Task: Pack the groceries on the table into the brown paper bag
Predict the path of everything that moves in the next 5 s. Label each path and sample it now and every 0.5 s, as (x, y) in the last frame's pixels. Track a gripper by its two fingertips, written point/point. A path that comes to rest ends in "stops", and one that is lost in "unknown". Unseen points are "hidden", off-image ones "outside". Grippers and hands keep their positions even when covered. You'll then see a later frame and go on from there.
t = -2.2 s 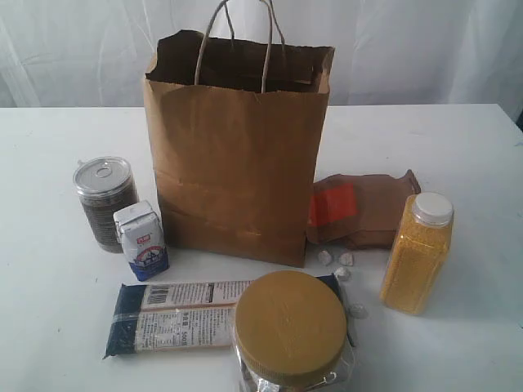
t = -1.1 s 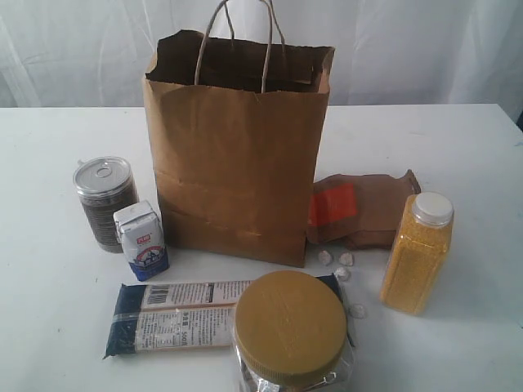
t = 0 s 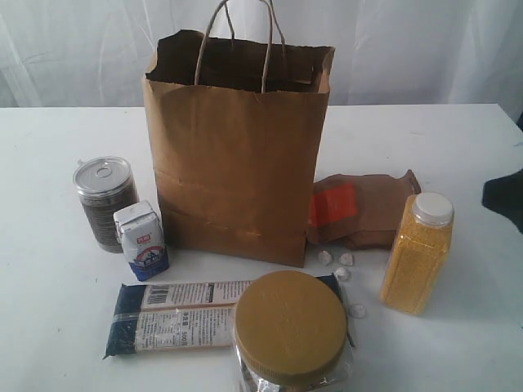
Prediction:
yellow grain bottle with white cap: (418, 254) (418, 254) (418, 254) (419, 254) (425, 248) (416, 192) (391, 73) (348, 16) (297, 39) (293, 92) (289, 119)
robot's right gripper: (484, 195)/outside (431, 195)/(499, 211) (387, 211)/(451, 224) (387, 234)/(448, 244) (396, 234)/(442, 241) (399, 171)/(444, 172) outside outside (267, 14)/(310, 4) (263, 83)/(301, 73) (262, 121)/(298, 112)

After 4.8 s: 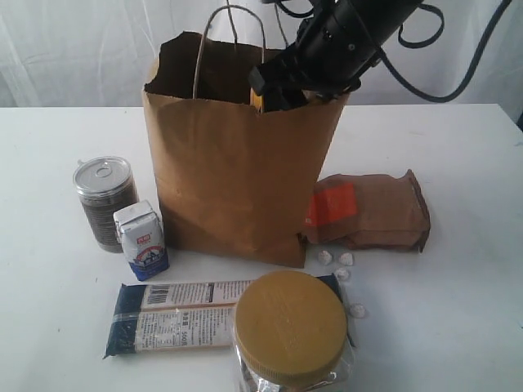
yellow grain bottle with white cap: (290, 114) (288, 127) (288, 129) hidden hidden hidden hidden hidden hidden hidden hidden
robot's right gripper: (262, 114)/(298, 104) (262, 127)/(298, 119) (262, 129)/(299, 121) (256, 119)/(296, 110) (248, 53)/(301, 44) outside outside outside outside (412, 246)/(477, 199) (312, 354)/(358, 268)

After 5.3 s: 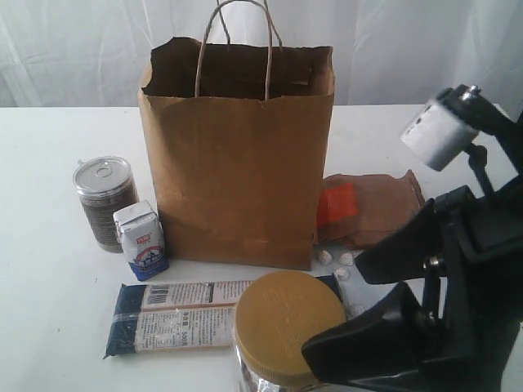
clear jar with gold lid: (292, 341) (292, 341) (292, 341) (292, 341) (292, 341) (292, 341) (292, 341) (291, 337) (297, 323) (372, 194) (447, 64)
robot's right gripper: (311, 360)/(356, 272) outside/(388, 297) outside/(387, 263) outside/(319, 284) (271, 377)/(317, 264) (256, 381)/(304, 274) (249, 383)/(297, 282) (250, 381)/(294, 292) (250, 347)/(305, 259) (329, 230)/(398, 143) outside

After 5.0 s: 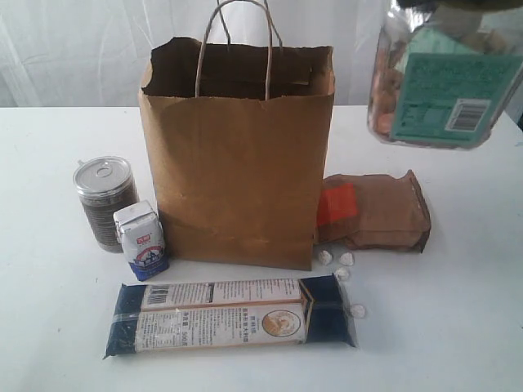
clear jar with gold lid: (447, 64) (420, 29) (352, 8) (309, 20) (273, 19) (239, 26) (219, 62) (213, 84) (212, 89) (210, 94) (209, 102)
robot's right gripper: outside outside outside outside outside outside (161, 9)/outside (161, 44)/(229, 9) (163, 58)/(230, 25) (156, 73)/(221, 41) (174, 30)/outside

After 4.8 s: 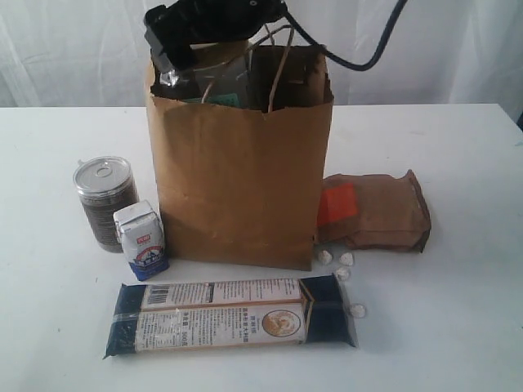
clear jar with gold lid: (209, 97) (209, 109) (209, 122) hidden hidden hidden hidden hidden hidden hidden hidden
robot's right gripper: (158, 58)/(225, 25) (200, 51)/(270, 14) (191, 74)/(263, 37) (197, 82)/(270, 45) (204, 32)/outside outside outside (436, 259)/(436, 259) (508, 273)/(508, 273) outside outside

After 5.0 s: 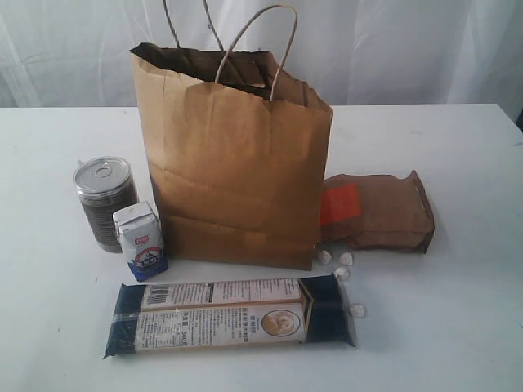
robot's left gripper: outside outside outside outside outside outside outside/(9, 211) (19, 150)/(72, 142) (59, 154)/(117, 172) (72, 162)/(128, 178) (77, 162)/(133, 177)

